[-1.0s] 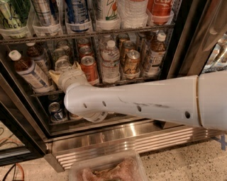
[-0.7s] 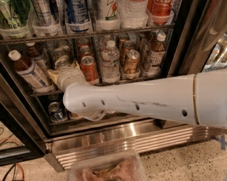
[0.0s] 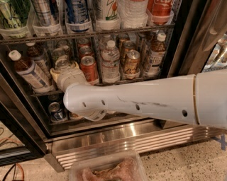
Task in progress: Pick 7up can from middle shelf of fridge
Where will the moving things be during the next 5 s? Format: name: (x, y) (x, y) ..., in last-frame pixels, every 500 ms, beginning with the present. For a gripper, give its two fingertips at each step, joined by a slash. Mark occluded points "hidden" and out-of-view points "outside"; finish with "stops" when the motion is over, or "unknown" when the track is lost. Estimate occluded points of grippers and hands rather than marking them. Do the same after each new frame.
silver 7up can: (66, 73) (66, 73) (67, 73) (69, 74) (70, 77) (73, 76) (74, 79) (75, 85) (76, 91) (79, 99) (83, 108)
robot gripper: (52, 69)/(74, 63) (53, 69)/(74, 63) (54, 68)/(75, 64) (55, 69)/(77, 65) (56, 71)/(79, 69) (59, 70)/(83, 68) (62, 71)/(86, 71) (64, 77)/(88, 78) (66, 82)/(90, 84) (71, 90)/(93, 93) (76, 97)/(96, 103)

